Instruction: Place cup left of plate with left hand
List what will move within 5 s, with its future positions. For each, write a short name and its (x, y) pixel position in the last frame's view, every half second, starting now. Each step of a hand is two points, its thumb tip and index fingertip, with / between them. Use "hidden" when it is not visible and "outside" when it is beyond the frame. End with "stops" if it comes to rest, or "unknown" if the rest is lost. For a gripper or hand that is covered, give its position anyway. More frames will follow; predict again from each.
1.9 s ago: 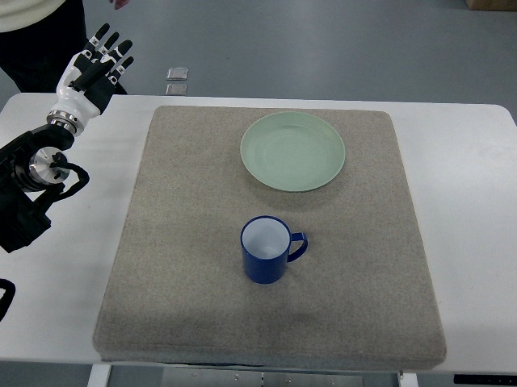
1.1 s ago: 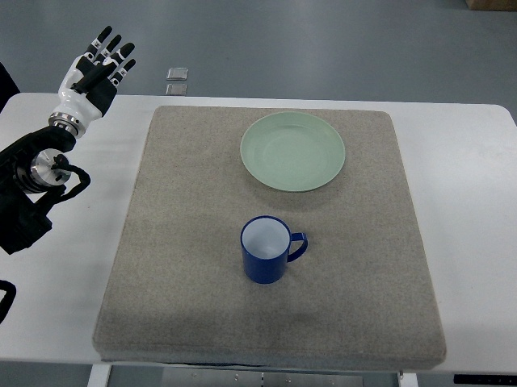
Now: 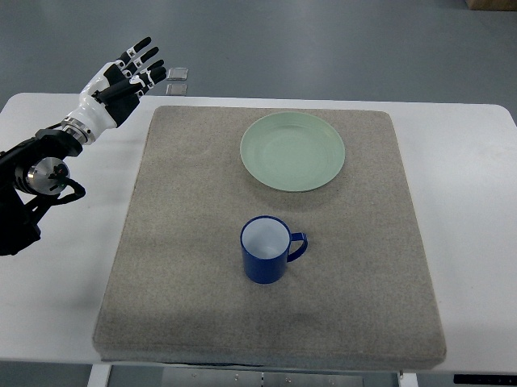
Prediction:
black and white robot hand: (164, 72)/(149, 39) (184, 108)/(177, 72) (191, 166)/(202, 116) (200, 202)/(220, 149) (214, 223)/(243, 165) (232, 245)/(265, 184) (238, 269)/(276, 207) (242, 269)/(279, 210) (250, 268)/(285, 210) (256, 273)/(291, 214) (259, 276)/(296, 217)

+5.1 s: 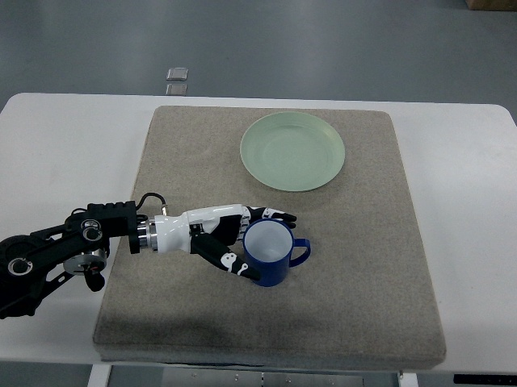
blue mug with white interior: (271, 252) (271, 260) (269, 258) (256, 220) (242, 181) (201, 144) (184, 138) (176, 138) stops
black and white robot hand: (259, 277)/(296, 218) (266, 270)/(296, 233) (265, 267)/(295, 230) (256, 227)/(277, 189) (247, 187)/(259, 147) (209, 144)/(210, 109) (193, 137)/(189, 102) (188, 136)/(181, 102) (193, 134)/(177, 86) (182, 117)/(158, 64) (148, 47)/(120, 8)

